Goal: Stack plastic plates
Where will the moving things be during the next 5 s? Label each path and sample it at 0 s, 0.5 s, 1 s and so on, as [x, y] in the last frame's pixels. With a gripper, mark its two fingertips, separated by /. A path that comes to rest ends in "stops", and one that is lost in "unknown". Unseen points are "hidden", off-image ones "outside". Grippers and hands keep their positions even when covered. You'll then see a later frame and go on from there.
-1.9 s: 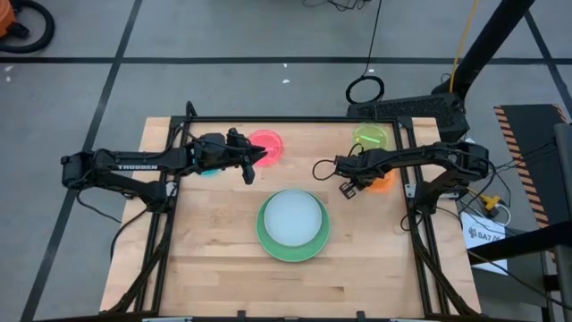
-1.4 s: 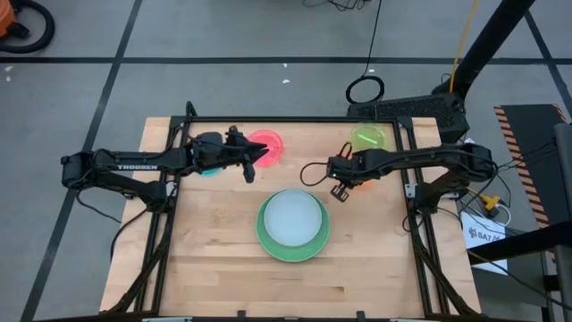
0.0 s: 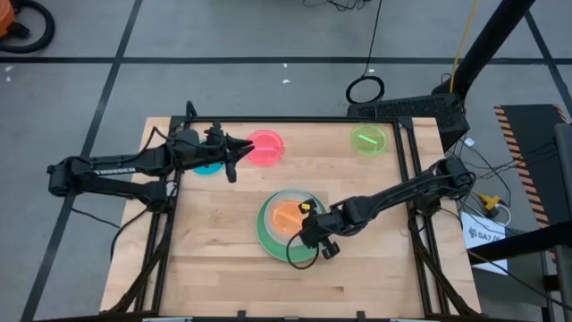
robot's left gripper: [253, 142]/[254, 147] [253, 142]/[254, 147] [253, 144]/[254, 149] [252, 142]/[254, 145] [255, 139]/[258, 141] [255, 133]/[258, 137] [251, 130]/[254, 133] [255, 125]/[258, 128] [260, 127]/[262, 130] [261, 129]/[263, 133] [257, 125]/[260, 128]
robot's right gripper: [304, 233]/[304, 233] [305, 237]/[303, 234] [316, 222]/[314, 215] [321, 191]/[320, 186] [317, 169]/[317, 165] [321, 164]/[321, 162] [347, 136]/[347, 136] [358, 140]/[358, 140] [349, 148]/[355, 145] [348, 145]/[355, 142] [348, 151]/[355, 147]

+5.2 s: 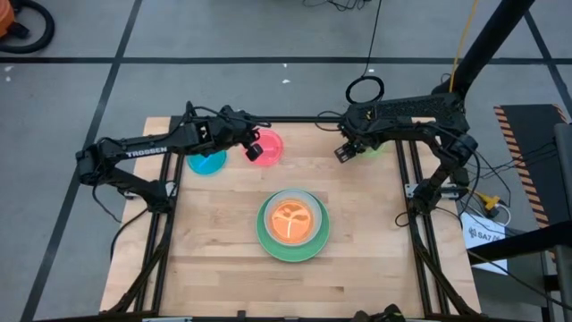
small translucent green plate: [369, 140] [369, 140] [369, 140] [364, 140] [359, 140] [349, 140] [325, 147] [290, 182] [287, 212] [288, 216] [290, 217]
robot's left gripper: [256, 124]/[258, 128] [254, 124]/[257, 128] [254, 124]/[256, 128] [253, 125]/[256, 129] [253, 124]/[256, 128] [239, 120]/[243, 124] [219, 123]/[223, 127] [218, 130]/[221, 134] [222, 141]/[225, 145] [223, 150]/[226, 154] [223, 151]/[226, 155]
robot's right gripper: [348, 150]/[354, 147] [349, 149]/[352, 148] [350, 149]/[351, 148] [348, 150]/[348, 150] [340, 150]/[341, 149] [333, 153]/[333, 153] [312, 157]/[312, 157] [296, 203]/[296, 203] [295, 237]/[295, 237] [294, 240]/[294, 238] [298, 242]/[297, 233]

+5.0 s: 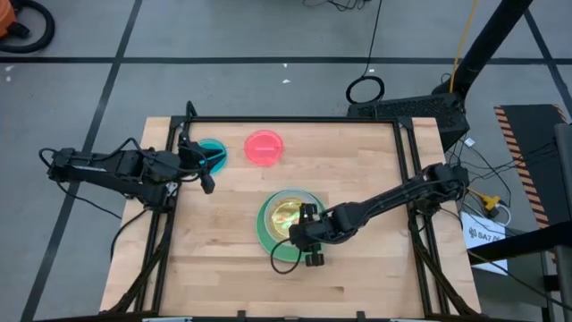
robot's left gripper: [223, 151]/[226, 155] [233, 155]/[236, 159] [240, 144]/[243, 148] [232, 121]/[235, 124] [240, 129]/[243, 132] [250, 132]/[253, 134] [252, 136]/[255, 139] [247, 128]/[251, 132] [246, 132]/[252, 137] [247, 135]/[253, 140] [250, 138]/[253, 140]
robot's right gripper: [298, 242]/[297, 233] [303, 226]/[301, 218] [302, 192]/[301, 183] [290, 148]/[292, 140] [288, 142]/[290, 135] [315, 150]/[317, 142] [325, 152]/[327, 144] stops

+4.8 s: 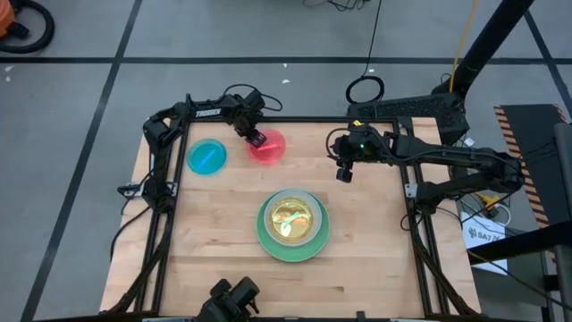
small pink plate: [265, 147] [265, 148] [265, 144] [268, 144] [284, 183] [287, 197] [290, 210] stops
robot's left gripper: [250, 137]/[253, 141] [252, 138]/[252, 139] [252, 131]/[252, 131] [254, 127]/[254, 127] [275, 168]/[275, 168] [282, 185]/[282, 185] [281, 192]/[281, 192] [279, 190]/[280, 190] [275, 186]/[277, 189] [262, 176]/[264, 181] [287, 197]/[288, 202]
robot's right gripper: [327, 155]/[329, 147] [327, 155]/[329, 147] [329, 156]/[331, 148] [330, 157]/[332, 150] [330, 161]/[332, 154] [334, 177]/[335, 169] [335, 184]/[335, 176] stops

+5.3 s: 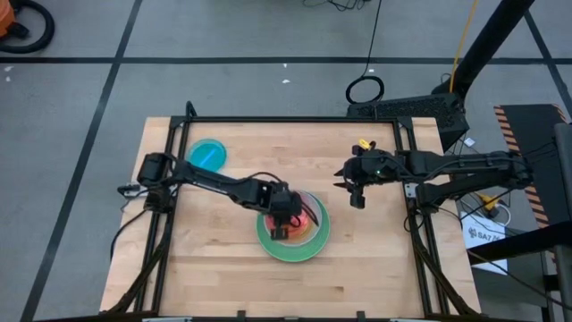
small orange plate: [291, 221] [291, 221] [291, 221] [291, 221] [291, 221] [291, 221] [291, 221] [284, 214] [279, 208] stops
small translucent green plate: [290, 219] [290, 219] [290, 219] [290, 219] [290, 219] [290, 219] [290, 219] [283, 212] [278, 207] stops
small pink plate: [286, 212] [287, 213] [287, 213] [287, 214] [288, 215] [288, 215] [288, 215] [281, 210] [276, 206] stops
medium grey plate: [292, 217] [292, 217] [292, 217] [292, 217] [292, 217] [292, 217] [292, 217] [287, 211] [281, 206] stops
large green plate: [292, 225] [292, 225] [292, 225] [292, 225] [292, 225] [292, 225] [292, 225] [287, 218] [281, 213] stops
robot's left gripper: [291, 212]/[291, 217] [294, 220]/[294, 225] [295, 225]/[295, 230] [296, 230]/[296, 235] [286, 230]/[285, 236] [274, 240]/[272, 245] [263, 239]/[262, 243] [261, 239]/[261, 239] [263, 211]/[263, 212] [272, 194]/[272, 194] [275, 203]/[275, 203]
robot's right gripper: [333, 183]/[334, 175] [326, 185]/[326, 177] [326, 185]/[326, 177] [326, 185]/[326, 177] [324, 199]/[323, 191] [335, 246]/[334, 242] [328, 251]/[328, 251] [316, 239]/[316, 239] [315, 224]/[315, 224] [318, 218]/[318, 218] [318, 217]/[318, 217]

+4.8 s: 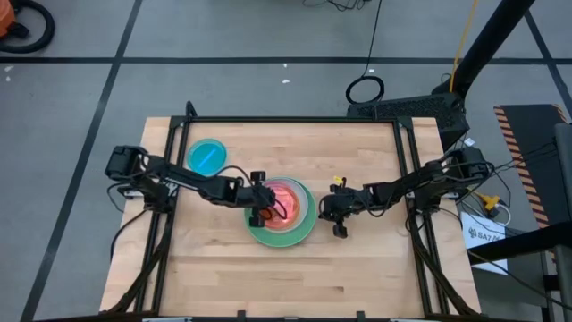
robot's left gripper: [274, 199]/[274, 199] [276, 206]/[276, 206] [261, 185]/[261, 185] [224, 156]/[224, 156] [220, 154]/[223, 157] [222, 156]/[227, 161] [223, 156]/[228, 161] [223, 158]/[229, 163] [224, 157]/[229, 162] [227, 160]/[228, 161] [228, 163]/[230, 164]
robot's right gripper: [318, 217]/[318, 217] [317, 217]/[317, 217] [318, 215]/[318, 215] [319, 203]/[319, 203] stops

